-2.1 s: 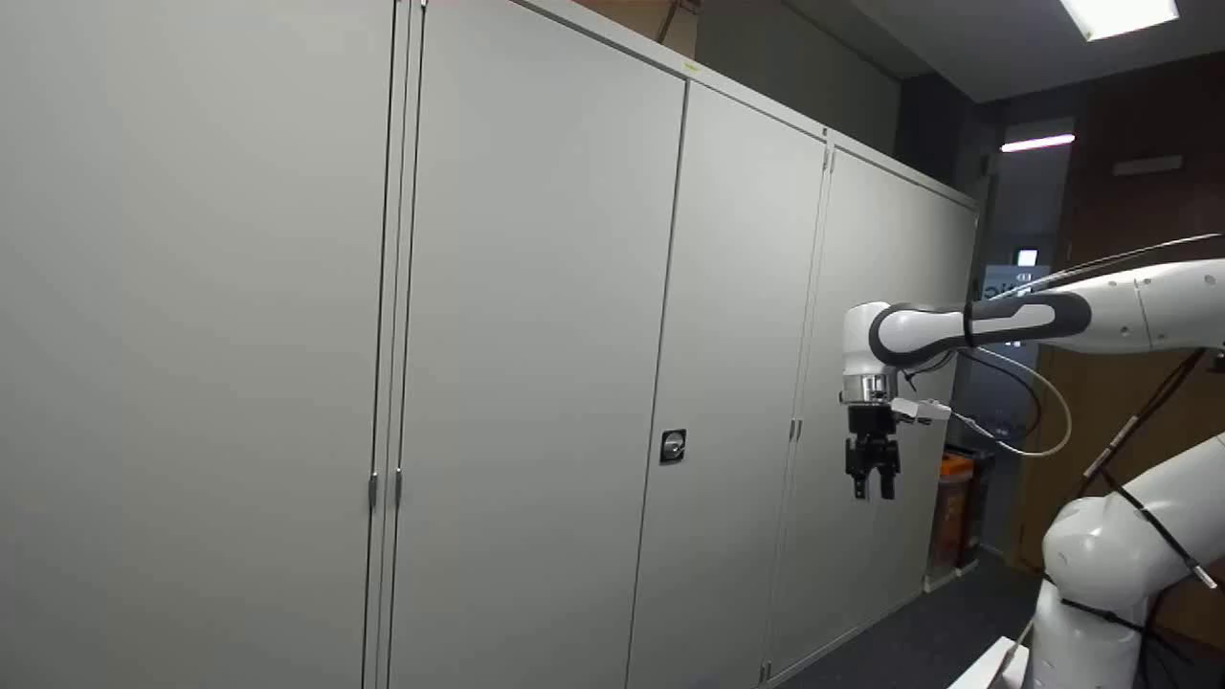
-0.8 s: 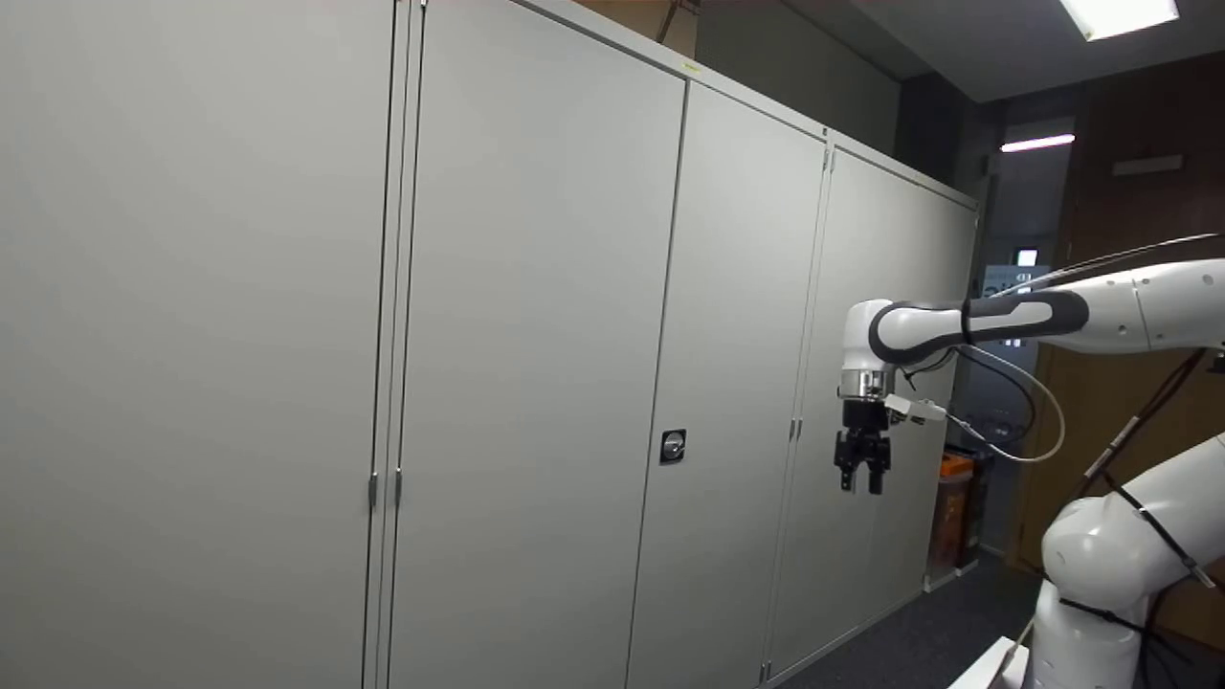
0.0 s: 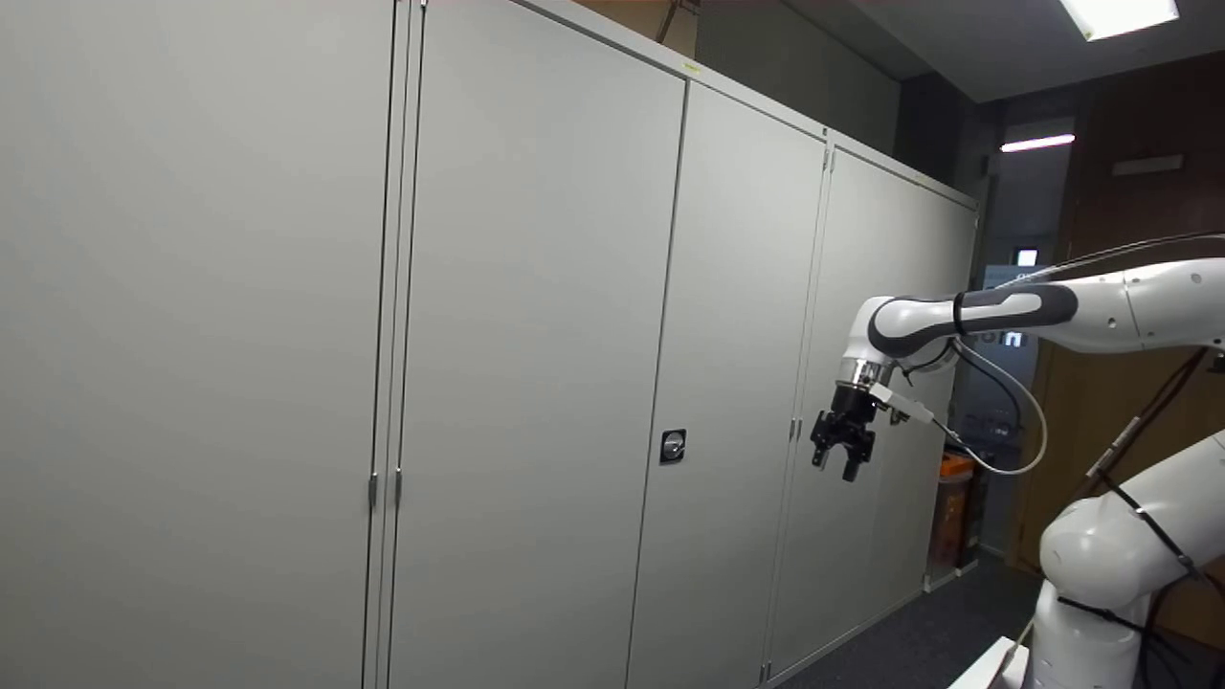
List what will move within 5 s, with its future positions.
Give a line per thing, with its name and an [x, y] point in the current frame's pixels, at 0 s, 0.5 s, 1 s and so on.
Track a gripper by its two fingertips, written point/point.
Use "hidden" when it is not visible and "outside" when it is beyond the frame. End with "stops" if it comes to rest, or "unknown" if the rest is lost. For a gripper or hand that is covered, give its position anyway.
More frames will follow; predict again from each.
gripper: [846, 480]/[818, 469] [841, 476]/[813, 461] [841, 476]/[812, 461] [841, 476]/[812, 461] [841, 477]/[812, 461] [833, 474]/[804, 458] [818, 466]/[789, 446] [804, 458]/[775, 433] [800, 451]/[772, 424] [793, 447]/[768, 419] [779, 444]/[757, 413]

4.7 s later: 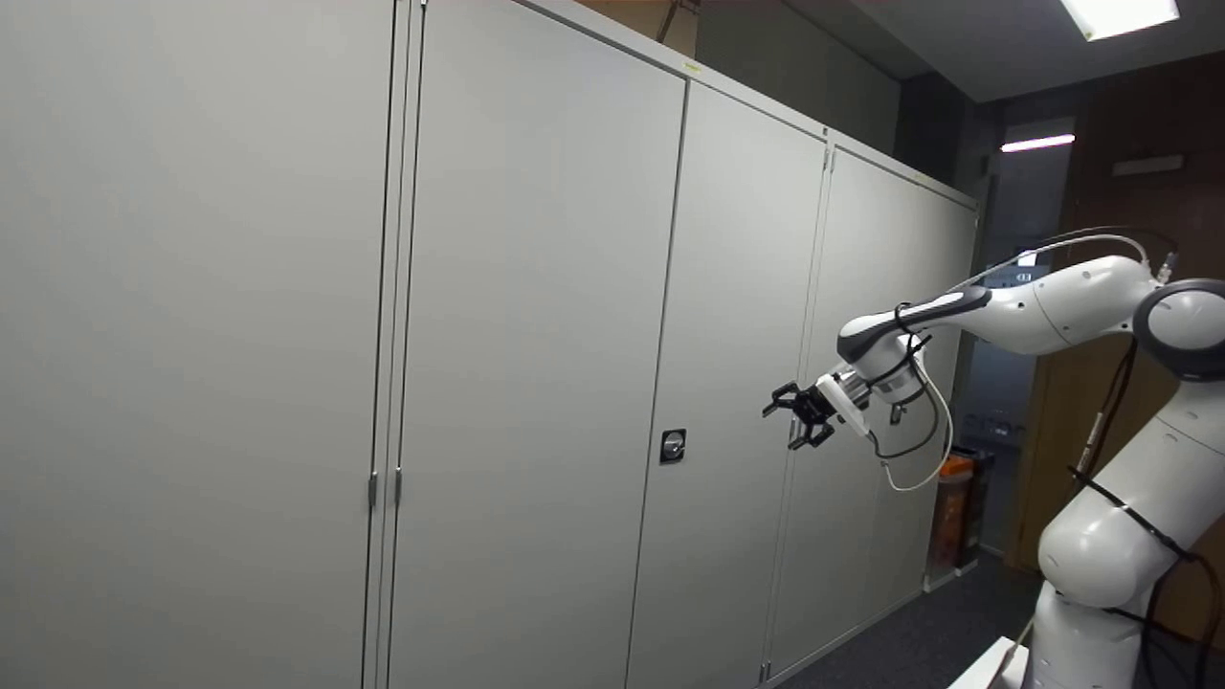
gripper: [789, 447]/[764, 418] [775, 442]/[754, 411] [768, 443]/[748, 413] [758, 450]/[740, 419] [749, 455]/[731, 425] [742, 451]/[723, 422] [740, 454]/[722, 426] [736, 446]/[722, 416] [734, 449]/[722, 418] [726, 458]/[716, 426] [717, 468]/[708, 435]

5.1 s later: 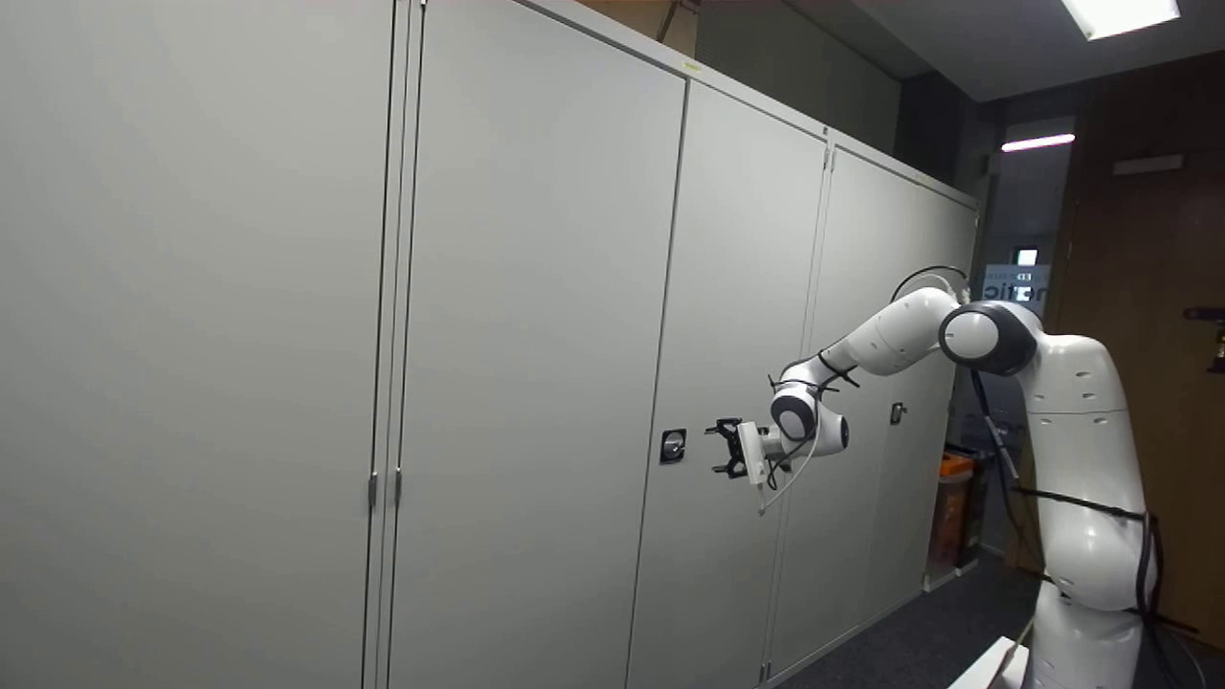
gripper: [715, 469]/[707, 436] [709, 463]/[702, 431] [704, 462]/[697, 429] [697, 465]/[691, 434] [694, 467]/[688, 435] [694, 467]/[688, 435] [693, 468]/[687, 436] [693, 467]/[686, 435] [687, 464]/[682, 434] [682, 458]/[678, 433] [675, 462]/[672, 436]

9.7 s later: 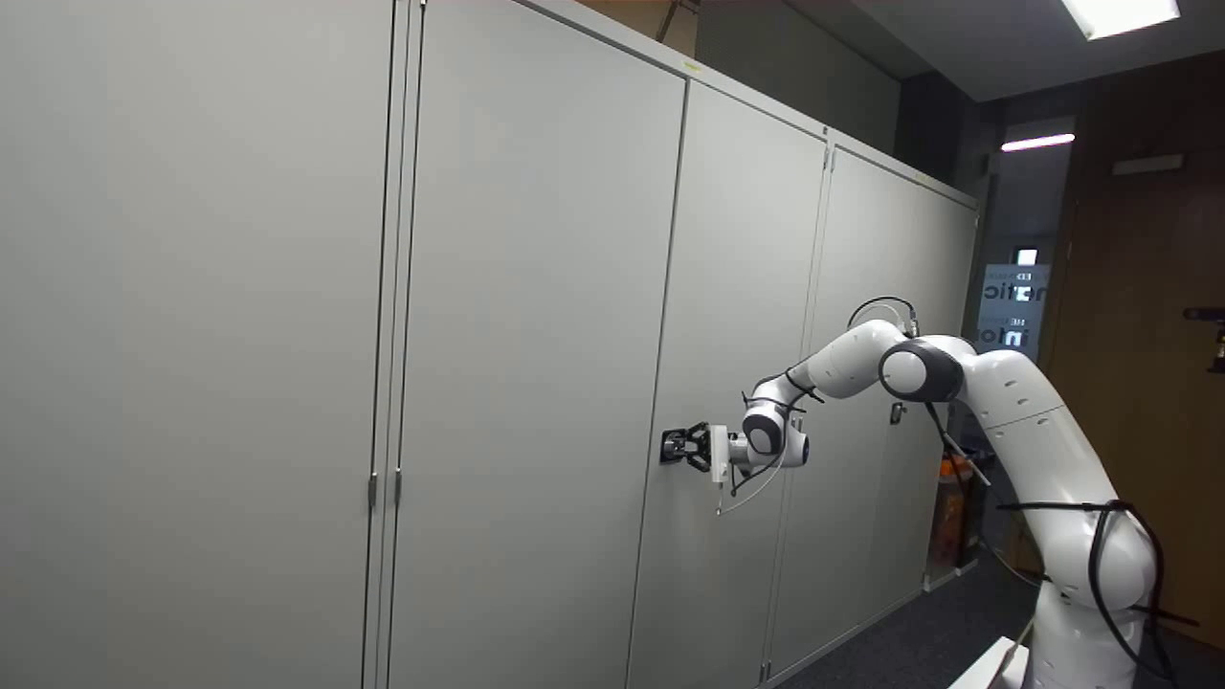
grey metal cabinet door: [725, 410] [728, 410] [730, 410] [733, 410] [736, 411] [739, 411] [741, 411] [745, 412] [748, 413] stops
gripper: [676, 453]/[675, 442] [677, 454]/[677, 443] [685, 458]/[685, 447] [692, 460]/[691, 449] [698, 462]/[697, 451] [701, 463]/[700, 452] [705, 465]/[705, 453] [711, 467]/[710, 455] [718, 469]/[717, 457] [725, 471]/[725, 459] [734, 474]/[733, 462]

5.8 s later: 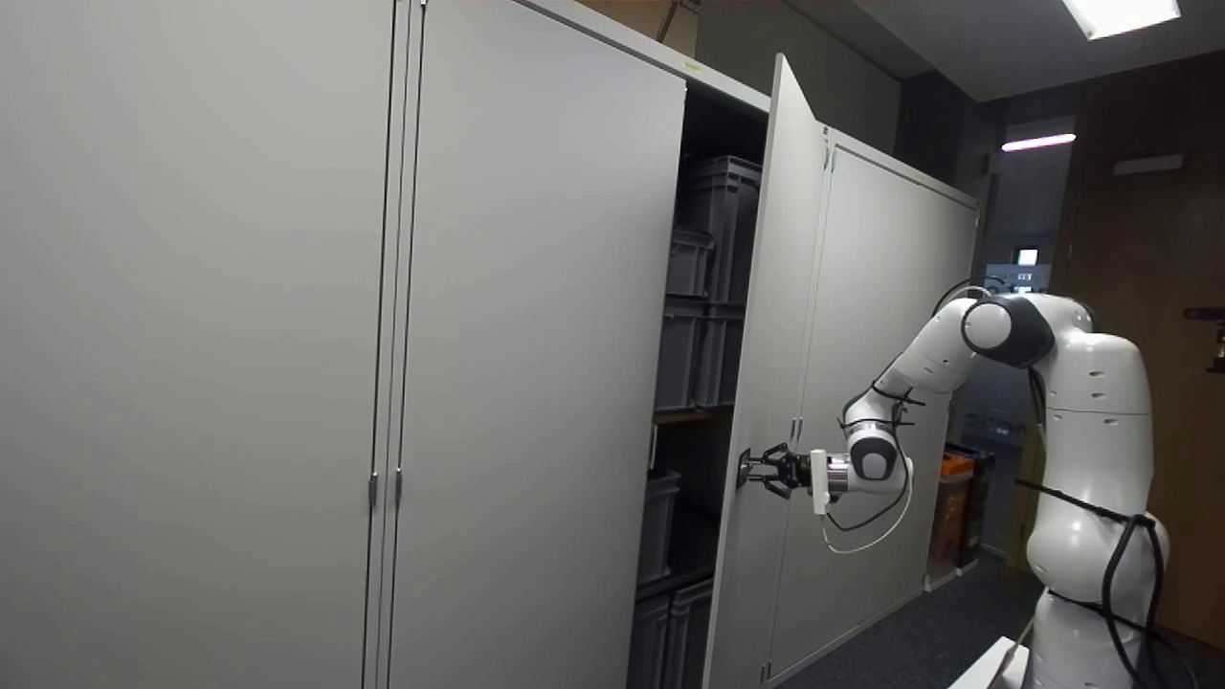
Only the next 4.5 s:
gripper: [747, 477]/[746, 465] [753, 479]/[753, 467] [760, 481]/[760, 468] [768, 482]/[767, 470] [778, 484]/[777, 472] [786, 486]/[785, 473] [796, 483]/[795, 471] [821, 417]/[823, 407] [821, 415]/[827, 390] [820, 419]/[828, 386]

